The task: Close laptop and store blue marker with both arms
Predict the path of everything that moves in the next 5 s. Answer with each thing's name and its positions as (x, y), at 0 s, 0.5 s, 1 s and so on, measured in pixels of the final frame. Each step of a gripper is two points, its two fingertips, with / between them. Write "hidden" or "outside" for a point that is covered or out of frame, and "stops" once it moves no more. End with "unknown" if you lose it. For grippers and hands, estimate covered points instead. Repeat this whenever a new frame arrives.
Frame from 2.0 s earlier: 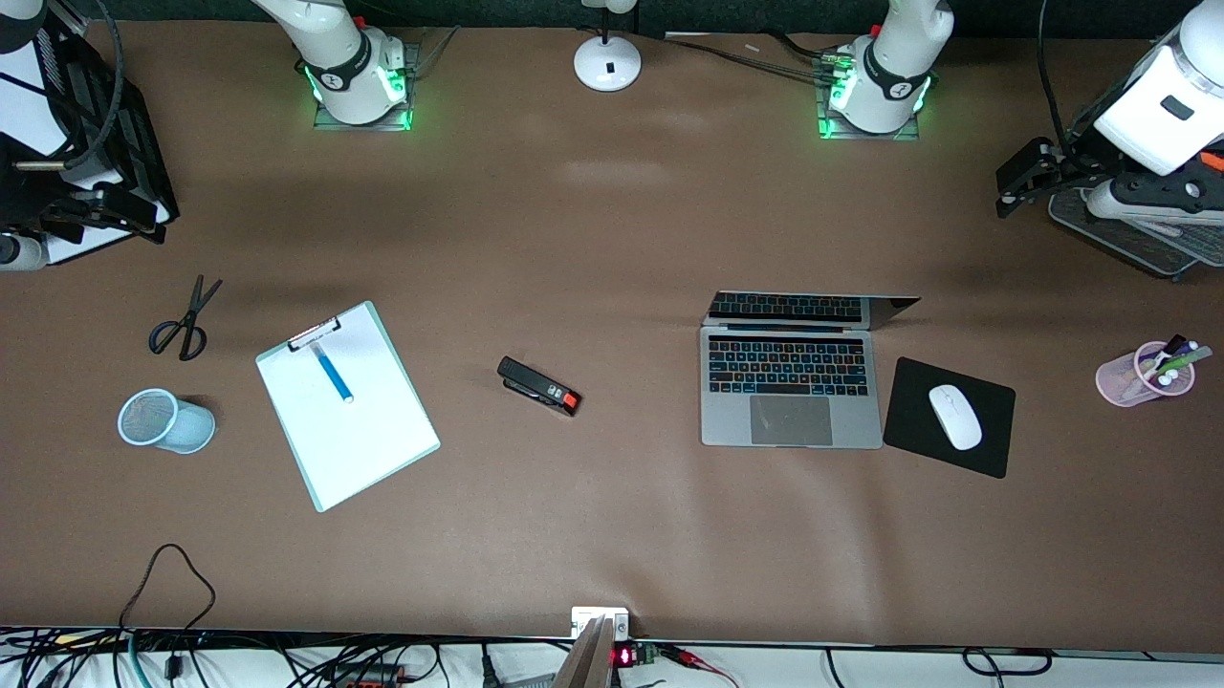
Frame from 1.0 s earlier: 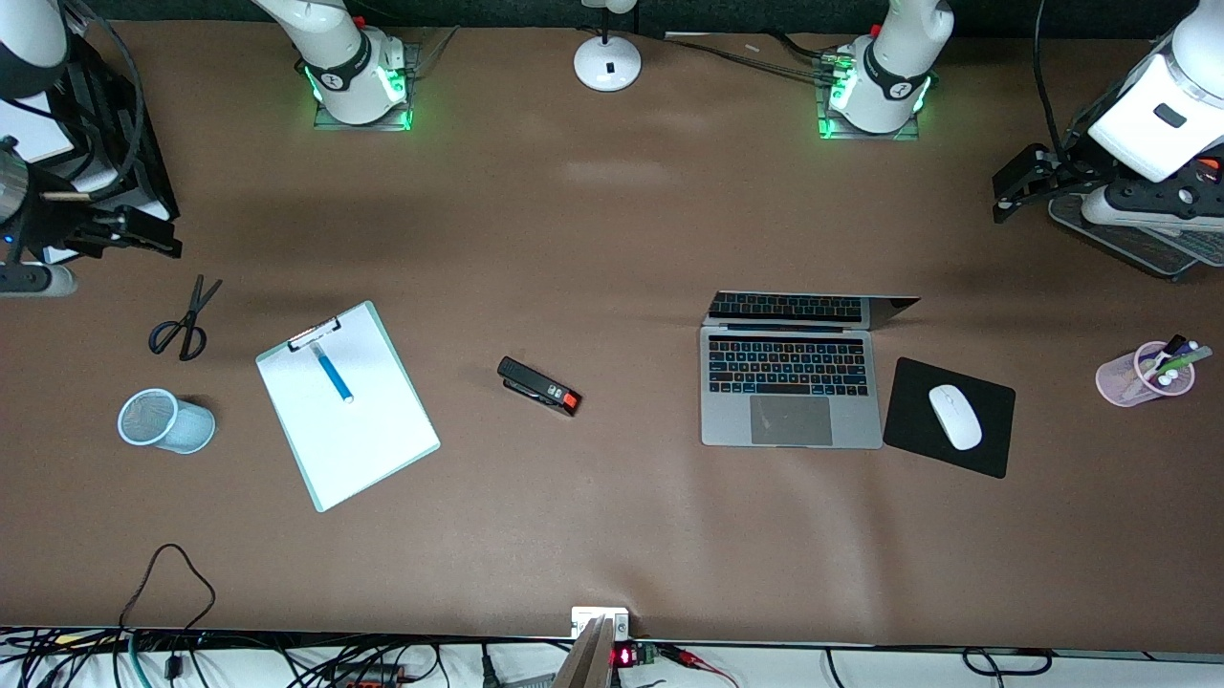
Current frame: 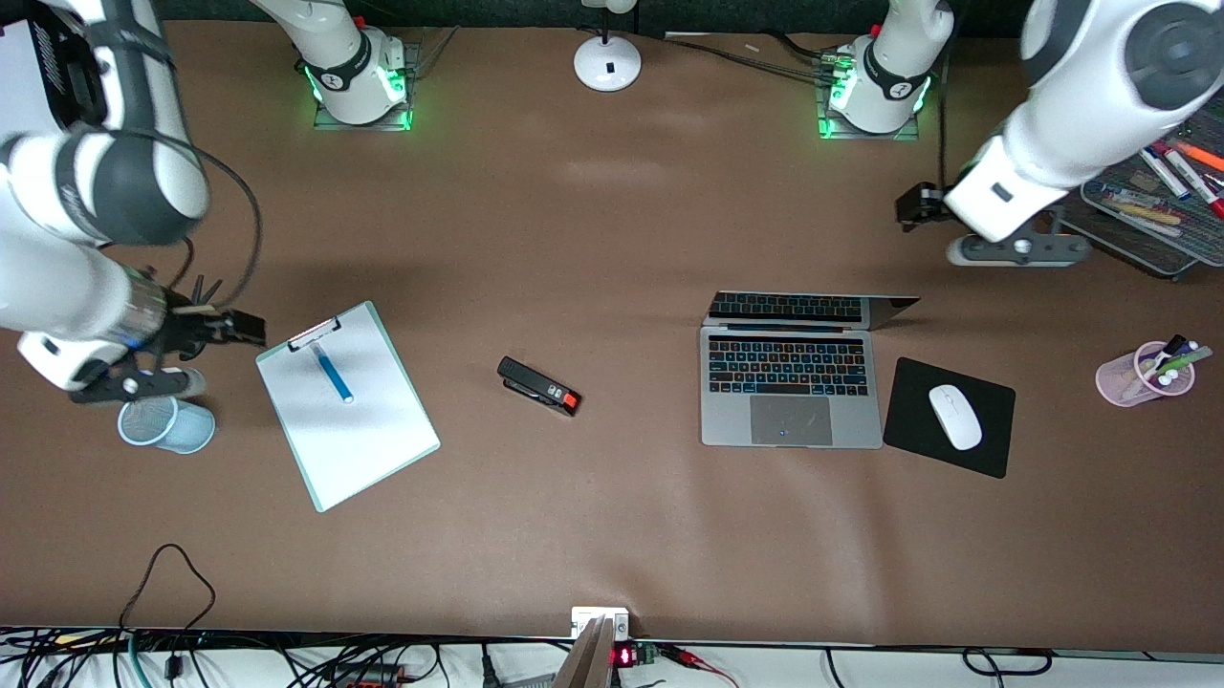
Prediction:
robot's left gripper: (907, 226)/(977, 226) (824, 222)/(888, 217) (793, 249)/(852, 247) (789, 281)/(847, 281) (773, 307)/(830, 309) (765, 349)/(821, 352) (759, 382)/(811, 383) (763, 401)/(814, 403) (768, 406)/(819, 408) (823, 431)/(880, 431) (920, 427)/(984, 420)
robot's right gripper: (194, 347)/(258, 340) (257, 379)/(314, 365) (284, 406)/(332, 380) (299, 417)/(345, 389) (309, 413)/(347, 389) (316, 410)/(348, 390) (320, 408)/(349, 389) (328, 404)/(347, 392) stops

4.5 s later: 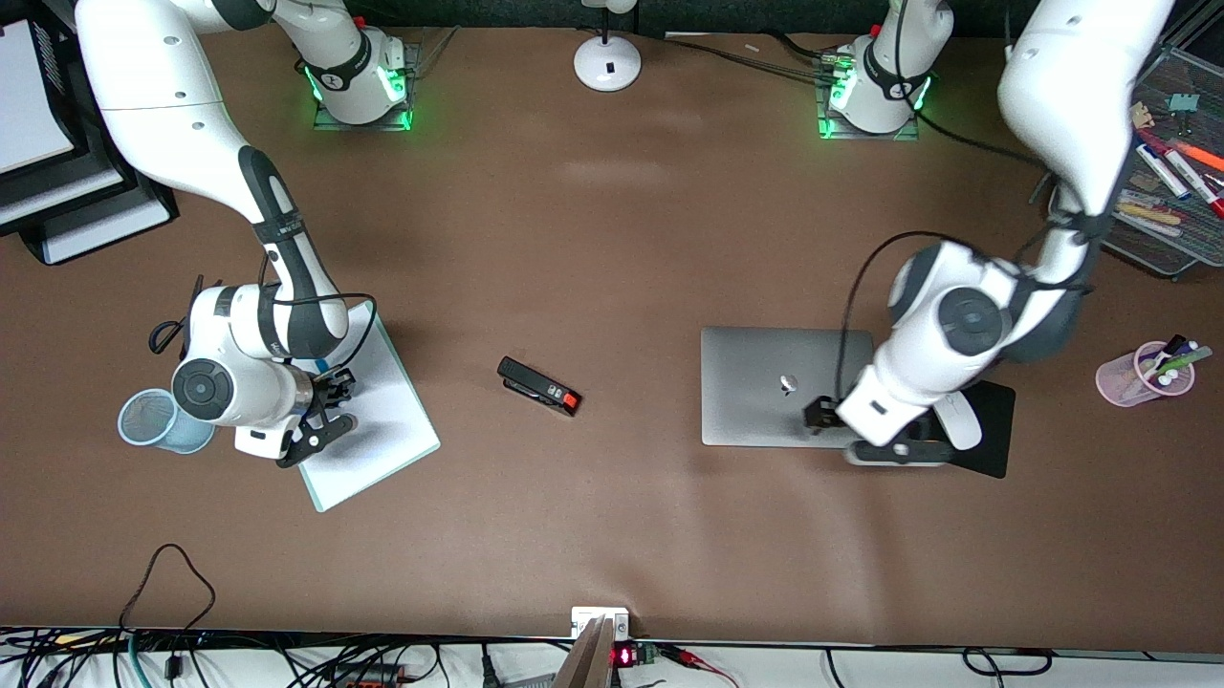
blue marker: (331, 371) (321, 375) (310, 379) hidden hidden hidden (157, 448) (154, 425) (151, 401) (154, 381) (162, 384)
robot's left gripper: (814, 429)/(869, 430) (912, 430)/(976, 424) (991, 392)/(1062, 379) (1053, 333)/(1135, 326) (1072, 270)/(1157, 270) (1037, 238)/(1122, 241) (1036, 231)/(1121, 235) (1042, 227)/(1129, 230) (1041, 204)/(1129, 213) stops
robot's right gripper: (332, 403)/(345, 395) (334, 402)/(343, 397) (328, 406)/(336, 401) (260, 409)/(270, 402) (183, 427)/(193, 418) (151, 457)/(159, 446) (178, 460)/(184, 449) (182, 421)/(184, 410) (174, 386)/(173, 376) (173, 370)/(172, 361) (173, 370)/(172, 360)

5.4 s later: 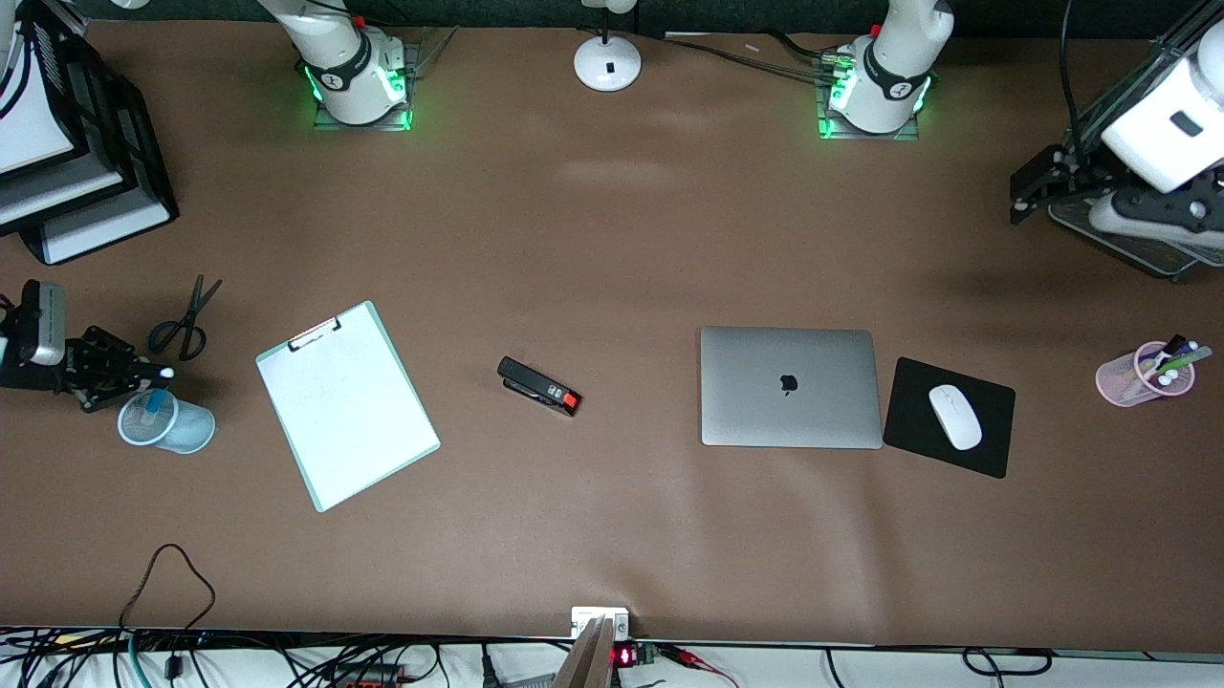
robot's left gripper: (1014, 220)/(1098, 231) (1013, 244)/(1094, 255) (1030, 243)/(1113, 256) (1032, 241)/(1113, 262) (1026, 237)/(1104, 250) (1007, 238)/(1085, 243) stops
robot's right gripper: (170, 383)/(169, 374) (162, 391)/(162, 382) (167, 392)/(167, 383) (145, 410)/(150, 373) (103, 418)/(126, 358) (118, 396)/(155, 339) (150, 361)/(201, 326) (143, 282)/(213, 277) (48, 260)/(121, 265) (62, 255)/(133, 259) (50, 232)/(124, 236)

